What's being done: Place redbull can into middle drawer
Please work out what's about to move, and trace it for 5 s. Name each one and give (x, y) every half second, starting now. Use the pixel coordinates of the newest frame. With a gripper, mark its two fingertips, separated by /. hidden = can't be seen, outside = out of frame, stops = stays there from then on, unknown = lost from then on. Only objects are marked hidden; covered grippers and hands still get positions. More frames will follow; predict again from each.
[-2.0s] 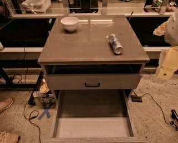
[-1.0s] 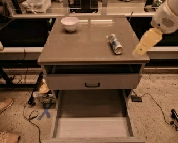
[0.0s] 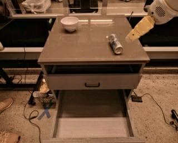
silver and blue Red Bull can: (115, 44) (115, 44) (115, 44) (115, 44) (115, 44) (115, 44) (115, 44) (112, 44) (110, 45) (111, 43) (112, 47)
robot gripper with yellow fingers: (127, 40)/(145, 9) (118, 41)/(142, 22) (111, 41)/(138, 31) (105, 39)/(135, 34) (102, 37)/(132, 34) (101, 41)/(128, 37) (101, 45)/(121, 42) (102, 46)/(118, 43) (104, 47)/(114, 44) (104, 45)/(114, 41) (106, 50)/(113, 42)

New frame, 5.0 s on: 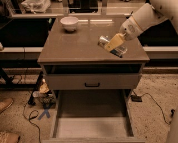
silver and blue Red Bull can: (112, 47) (111, 47) (113, 51) (116, 64) (117, 78) (117, 82) (115, 94) (113, 104) (112, 104) (109, 109) (106, 112)
robot gripper with yellow fingers: (106, 50)/(113, 42) (105, 51)/(112, 43) (107, 55)/(112, 46) (112, 70)/(114, 59) (113, 84)/(114, 72) (113, 88)/(114, 76) (111, 99)/(112, 88) (109, 109)/(110, 97) (108, 109)/(110, 98) (105, 114)/(106, 103) (102, 116)/(103, 106)

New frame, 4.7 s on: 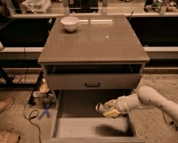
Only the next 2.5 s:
silver and blue Red Bull can: (107, 110) (105, 112) (102, 115) (99, 117) (96, 119) (95, 121)
robot gripper with yellow fingers: (103, 115)/(105, 104) (101, 116)/(103, 106) (99, 119)/(100, 109) (96, 121)/(97, 112) (92, 123)/(94, 113) (92, 129)/(94, 112)

